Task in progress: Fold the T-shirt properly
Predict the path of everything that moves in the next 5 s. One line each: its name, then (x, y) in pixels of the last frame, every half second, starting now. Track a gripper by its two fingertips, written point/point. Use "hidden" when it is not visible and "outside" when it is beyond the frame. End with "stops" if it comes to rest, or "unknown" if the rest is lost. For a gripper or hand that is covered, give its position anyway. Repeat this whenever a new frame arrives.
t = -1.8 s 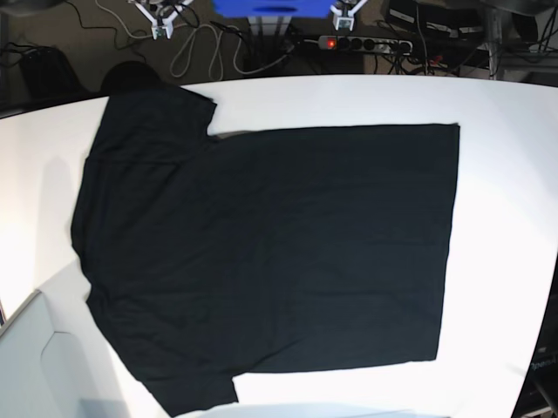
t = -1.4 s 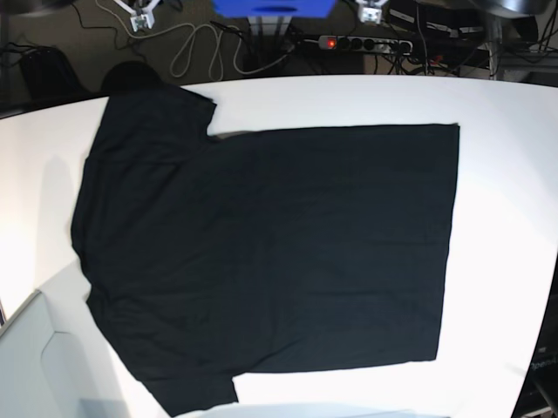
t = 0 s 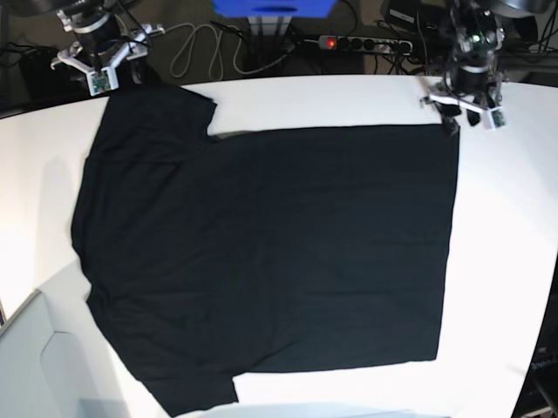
black T-shirt: (254, 247) (254, 247) (254, 247) (254, 246) (255, 245) (259, 237) stops
robot's left gripper: (480, 118)/(460, 125) (478, 125)/(458, 134) (450, 131)/(450, 131) (450, 125)/(450, 126) (450, 124)/(449, 124) (458, 118)/(457, 118) (461, 114)/(460, 114) (462, 125)/(462, 126) (462, 131)/(461, 131) stops
robot's right gripper: (126, 90)/(98, 95) (126, 93)/(98, 98) (123, 109)/(94, 114) (120, 111)/(94, 114) (123, 115)/(113, 117) (105, 118)/(104, 119) (92, 115)/(90, 116) (100, 146)/(98, 147) (94, 139)/(92, 139) (116, 122)/(85, 127) (121, 117)/(93, 123)

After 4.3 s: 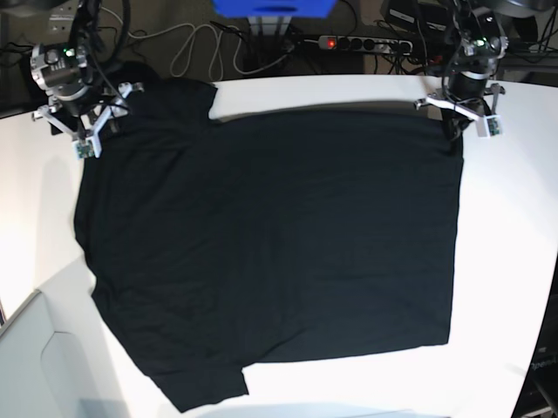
black T-shirt: (259, 234) (259, 234) (259, 235) (257, 232) (255, 230) (255, 237) (259, 254) (261, 261) stops
robot's left gripper: (462, 131)/(461, 131) (462, 131)/(461, 132) (462, 131)/(462, 131) (458, 120)/(458, 120) (448, 90)/(447, 90) (470, 132)/(469, 132) (467, 171)/(466, 171) (468, 177)/(467, 177) (473, 200)/(473, 200) (475, 195)/(455, 206) (490, 174)/(469, 187)
robot's right gripper: (108, 135)/(79, 139) (123, 116)/(93, 124) (111, 123)/(110, 123) (91, 122)/(89, 122) (90, 119)/(89, 120) (89, 159)/(88, 160) (107, 212)/(106, 213) (110, 241)/(109, 241) (116, 258)/(116, 258) (126, 255)/(102, 263) (117, 251)/(93, 261)

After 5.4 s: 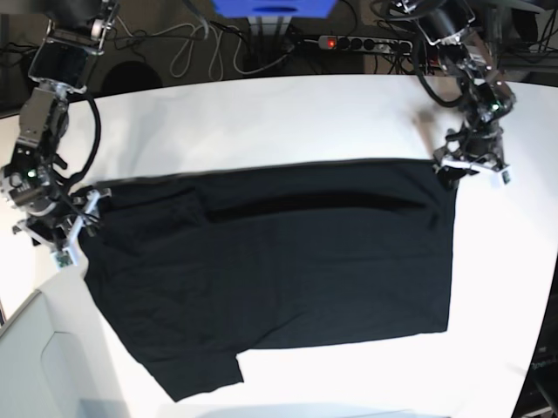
black T-shirt: (261, 264) (261, 264) (261, 264) (260, 264) (259, 264) (257, 265) (259, 264) (260, 263) (260, 263) (257, 253) (256, 249)
robot's left gripper: (476, 171)/(457, 184) (462, 175)/(460, 176) (461, 175)/(460, 176) (462, 175)/(460, 176) (462, 174)/(460, 175) (464, 174)/(463, 175) (465, 173)/(463, 174) (467, 172)/(466, 173) (469, 171)/(467, 172) (475, 162)/(473, 163) (491, 186)/(490, 187)
robot's right gripper: (88, 239)/(62, 245) (81, 211)/(58, 215) (87, 204)/(62, 210) (87, 203)/(69, 207) (73, 211)/(71, 211) (67, 216)/(66, 217) (74, 210)/(47, 218) (79, 211)/(54, 218) (80, 206)/(67, 210) (56, 207)/(54, 208) (41, 239)/(38, 240)

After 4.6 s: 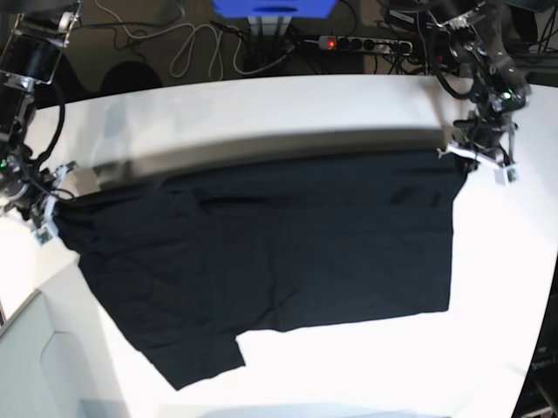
black T-shirt: (256, 251) (256, 249) (255, 230) (252, 199) (252, 191) stops
robot's left gripper: (478, 169)/(476, 170) (491, 186)/(490, 186) (479, 146)/(478, 147) (471, 104)/(469, 105) (470, 98)/(469, 98) (467, 99)/(465, 99) (478, 95)/(453, 102) (517, 101)/(489, 112) (520, 186)/(493, 199) (489, 241)/(464, 251) (475, 256)/(449, 265)
robot's right gripper: (50, 217)/(48, 218) (43, 238)/(40, 239) (58, 174)/(56, 175) (51, 144)/(48, 146) (56, 129)/(53, 130) (62, 115)/(56, 118) (61, 116)/(34, 128) (42, 128)/(14, 137) (76, 226)/(48, 236) (124, 296)/(100, 298) (115, 288)/(90, 284)

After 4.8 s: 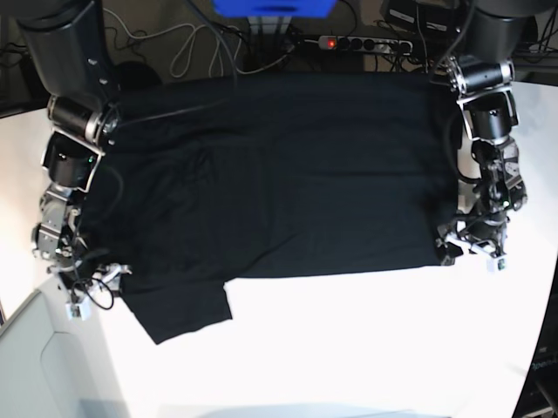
black T-shirt: (251, 187) (251, 187) (251, 187) (251, 181) (254, 162) (255, 147) stops
robot's left gripper: (481, 251)/(456, 260) (469, 258)/(443, 266) (453, 258)/(451, 259) (462, 243)/(460, 243) (483, 238)/(482, 239) (477, 182)/(476, 183) (478, 162)/(464, 170) (478, 162)/(462, 170) (471, 167)/(470, 167) stops
robot's right gripper: (109, 298)/(84, 296) (114, 285)/(90, 280) (102, 281)/(100, 280) (87, 279)/(85, 279) (72, 270)/(71, 270) (72, 218)/(70, 218) (91, 211)/(65, 218) (87, 219)/(60, 227) (108, 235)/(82, 244) (124, 237)/(100, 243) (108, 240)/(107, 241)

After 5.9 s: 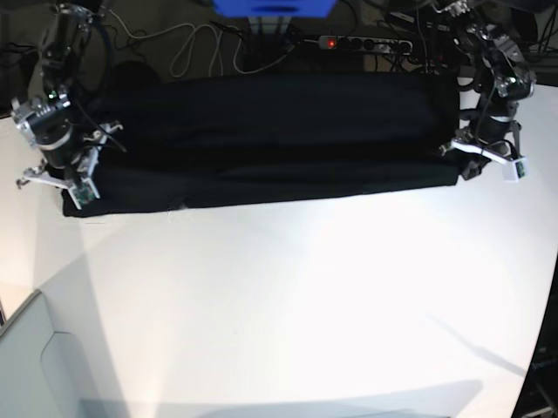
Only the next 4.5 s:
robot's left gripper: (479, 177)/(478, 177) (479, 165)/(478, 166) (490, 153)/(489, 154) (481, 141)/(480, 142) (491, 128)/(466, 144) (505, 125)/(484, 143) (494, 111)/(475, 130) (485, 120)/(466, 138) (472, 122)/(452, 138) (458, 121)/(455, 124)
robot's right gripper: (81, 195)/(80, 196) (68, 168)/(67, 168) (87, 153)/(86, 154) (89, 149)/(88, 149) (96, 148)/(72, 159) (107, 159)/(81, 171) (105, 153)/(80, 162) (105, 154)/(81, 164) (107, 154)/(83, 164) (111, 155)/(87, 165)

